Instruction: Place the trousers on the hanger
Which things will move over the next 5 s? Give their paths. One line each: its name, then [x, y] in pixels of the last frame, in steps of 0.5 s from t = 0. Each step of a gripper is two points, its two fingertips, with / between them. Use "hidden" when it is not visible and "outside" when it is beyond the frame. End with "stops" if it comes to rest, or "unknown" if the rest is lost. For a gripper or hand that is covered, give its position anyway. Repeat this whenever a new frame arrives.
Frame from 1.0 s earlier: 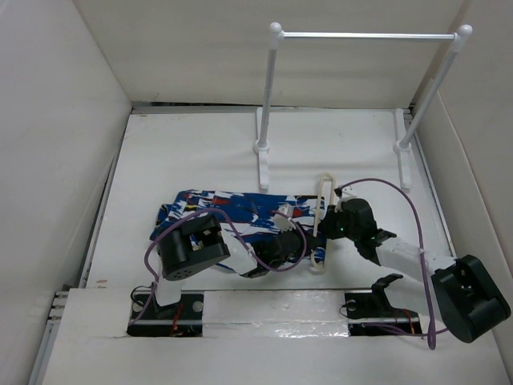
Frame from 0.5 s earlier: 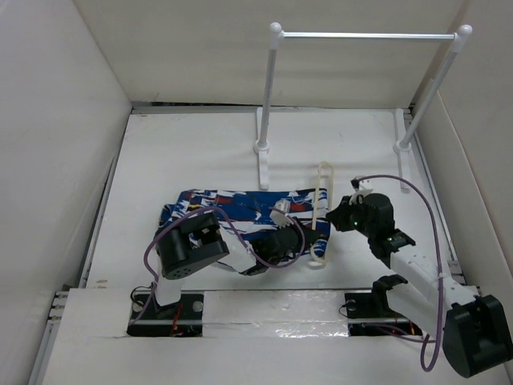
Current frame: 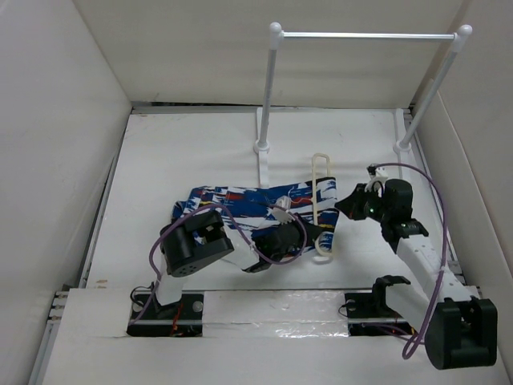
blue patterned trousers: [255, 220] [263, 218] [274, 215] [287, 210] [292, 208] [287, 218] [284, 226] [288, 229] [285, 211] [297, 179] [337, 141]
cream plastic hanger: [322, 207] [331, 205] [319, 215] [296, 218] [283, 217] [282, 218] [283, 220] [288, 217] [285, 204] [301, 177] [338, 125]
robot's left gripper: [319, 230]/[322, 229] [330, 231]/[333, 230] [315, 239]/[317, 239] [292, 237]/[294, 236] [277, 236]/[280, 235] [279, 235]/[282, 234] [278, 238]/[281, 238] [280, 240]/[284, 241] [281, 238]/[284, 239] [283, 204]/[293, 206] [266, 199]/[276, 199]
robot's right gripper: [336, 202]/[336, 202] [340, 199]/[340, 199] [355, 193]/[355, 193] [370, 189]/[370, 189] [377, 188]/[377, 188] [356, 183]/[369, 185] [283, 220]/[293, 215] [276, 223]/[283, 222] [275, 220]/[275, 220] [294, 179]/[295, 179] [331, 122]/[331, 123]

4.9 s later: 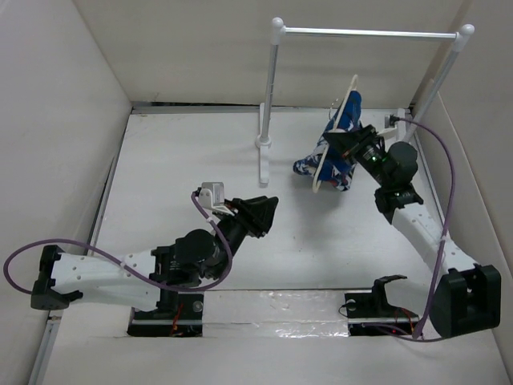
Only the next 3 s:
blue patterned trousers: [333, 148] [351, 115] [355, 93] [357, 86] [359, 91] [349, 111] [357, 99]
cream plastic hanger: [334, 133] [351, 94] [360, 71] [363, 63] [362, 69] [358, 81] [361, 74]
robot's left gripper: [266, 196]/[276, 197] [264, 208]/[273, 208] [261, 217]/[269, 217] [253, 218]/[262, 218] [250, 219]/[258, 218] [250, 220]/[262, 220] [245, 217]/[262, 216]
robot's right gripper: [323, 134]/[324, 135] [343, 91]/[343, 93] [353, 65]/[353, 67] [356, 57]/[356, 59] [356, 64]/[355, 65] [359, 64]/[359, 72] [362, 90]/[367, 98]

